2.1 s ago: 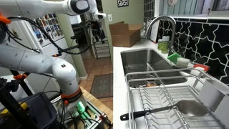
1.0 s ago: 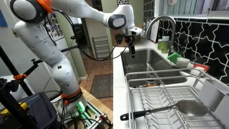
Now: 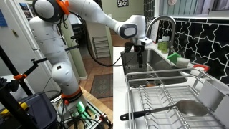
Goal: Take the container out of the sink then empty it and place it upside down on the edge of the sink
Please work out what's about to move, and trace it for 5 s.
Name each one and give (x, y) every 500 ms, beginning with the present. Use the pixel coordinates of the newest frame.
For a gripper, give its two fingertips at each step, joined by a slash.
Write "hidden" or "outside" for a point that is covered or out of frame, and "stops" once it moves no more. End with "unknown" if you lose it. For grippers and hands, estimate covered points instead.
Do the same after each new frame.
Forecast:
clear plastic container: (151, 83) (151, 83) (151, 83) (151, 83) (151, 83) (151, 83) (153, 81) (153, 77) (154, 73) (155, 68) (155, 62)
gripper: (140, 67)/(139, 62) (147, 81)/(145, 75) (149, 84)/(148, 78) (151, 86)/(150, 81) (152, 88)/(152, 84) (152, 87)/(152, 86) (154, 83)/(154, 83) (155, 75)/(154, 74) (152, 71)/(152, 71) (156, 68)/(155, 68) (157, 59)/(156, 59)

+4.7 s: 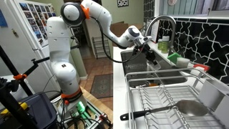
clear plastic container: (156, 66) (155, 59) (152, 57) (150, 53) (147, 48) (147, 47) (146, 52) (141, 55) (136, 58) (132, 59) (129, 58)
gripper: (157, 64)/(156, 65) (155, 55)/(155, 56) (151, 52)/(151, 53) (150, 49)/(150, 50) (146, 43)/(146, 45) (145, 43)/(145, 44) (145, 47)/(145, 48) (143, 52)/(143, 52) (139, 56)/(139, 57) (132, 54)/(131, 55) (131, 54)/(131, 55)

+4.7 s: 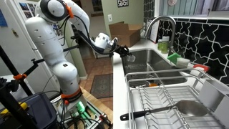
clear plastic container: (131, 58) (127, 58) (124, 59) (121, 59) (120, 60) (119, 60) stops
gripper: (132, 54)/(132, 55) (128, 54)/(128, 55) (124, 56)/(124, 57) (121, 55)/(121, 56) (120, 57)/(119, 58) (120, 57)/(119, 58) (120, 54)/(118, 59) (118, 52)/(115, 59) (117, 47)/(114, 55) (117, 46)/(114, 53) (114, 45)/(110, 49)

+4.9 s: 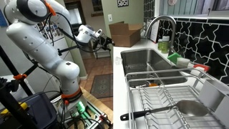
gripper: (115, 45)/(111, 50) (113, 45)/(109, 48) (115, 45)/(111, 46) (119, 49)/(116, 46) (121, 55)/(121, 50) (122, 58)/(123, 53) (121, 60)/(121, 55) (120, 61)/(120, 57) (121, 63)/(121, 58) (121, 63)/(121, 59) (120, 64)/(119, 60)

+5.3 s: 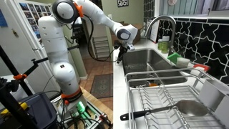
clear plastic container: (117, 61) (117, 58) (116, 55) (117, 55) (118, 56) (117, 58) (117, 60) stops
gripper: (118, 63)/(118, 60) (116, 60)/(117, 58) (115, 56)/(116, 55) (118, 56)/(119, 55) (118, 57)/(120, 56) (115, 58)/(119, 58) (116, 60)/(120, 59) stops

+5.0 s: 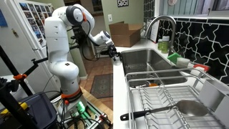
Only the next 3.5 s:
gripper: (116, 60)/(121, 60) (115, 60)/(121, 60) (115, 54)/(120, 52) (114, 48)/(117, 47) (114, 47)/(115, 46) stops

